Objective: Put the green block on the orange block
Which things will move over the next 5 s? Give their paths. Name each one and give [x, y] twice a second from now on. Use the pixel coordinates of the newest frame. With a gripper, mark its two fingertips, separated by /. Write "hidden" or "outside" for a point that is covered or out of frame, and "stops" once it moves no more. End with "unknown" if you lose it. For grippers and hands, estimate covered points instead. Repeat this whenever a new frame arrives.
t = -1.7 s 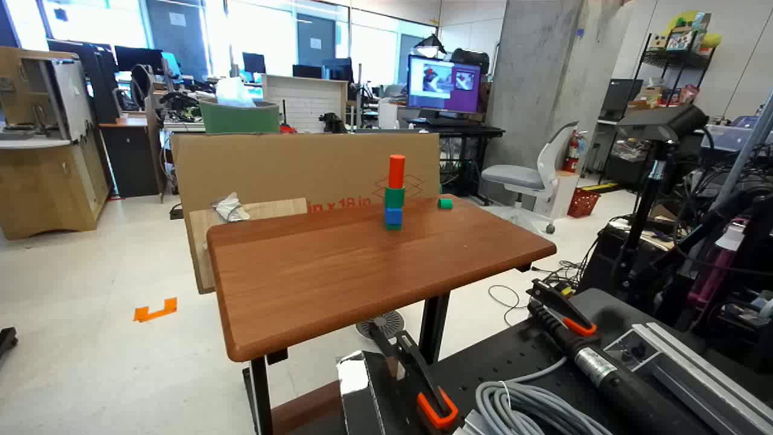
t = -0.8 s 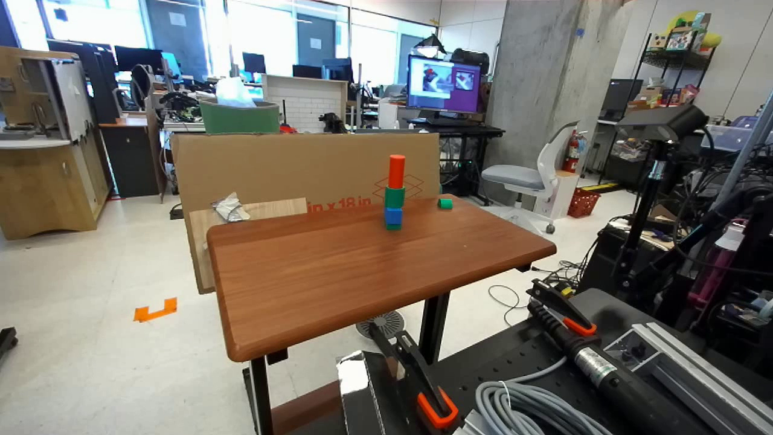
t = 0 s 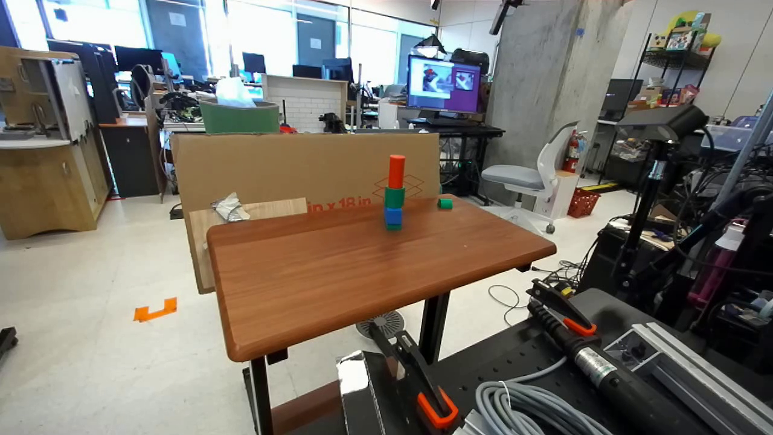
green block: [444, 204] [444, 204] [444, 204] [444, 204] [444, 204] [444, 204] [444, 204] [445, 204] [446, 204] [448, 201] [447, 179]
gripper: [492, 34]/[437, 13] [494, 66]/[448, 50] [496, 109]/[455, 98] [491, 133]/[452, 125] [479, 155]/[443, 149] [474, 171]/[439, 169] [469, 180]/[435, 180] [469, 192]/[435, 194] [467, 199]/[438, 202] [456, 202]/[444, 203] [452, 181]/[440, 182]

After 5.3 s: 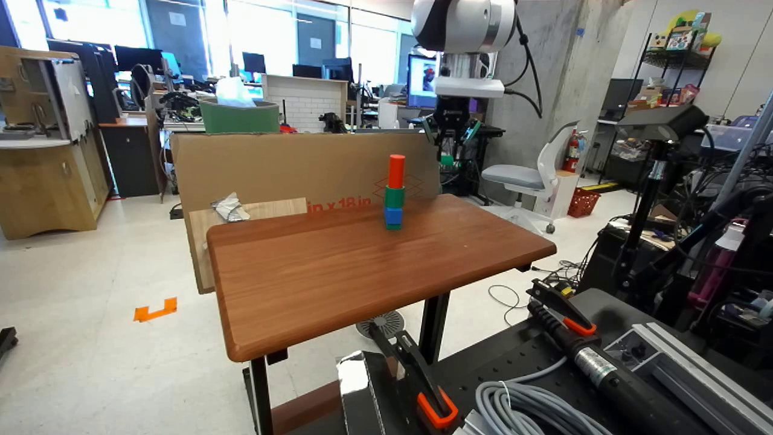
green block: [446, 161] [421, 155] [398, 144] [397, 128] [407, 138] [408, 143] [406, 145] [400, 148] stops
gripper: [453, 160]/[440, 160] [431, 154]/[417, 152] [401, 148]/[386, 146] [407, 124]/[391, 121] [415, 141]/[399, 138] [417, 145]/[401, 143] [414, 145]/[398, 142] [408, 148]/[392, 145] [404, 154]/[388, 151] [406, 154]/[389, 152] [421, 143]/[381, 136]

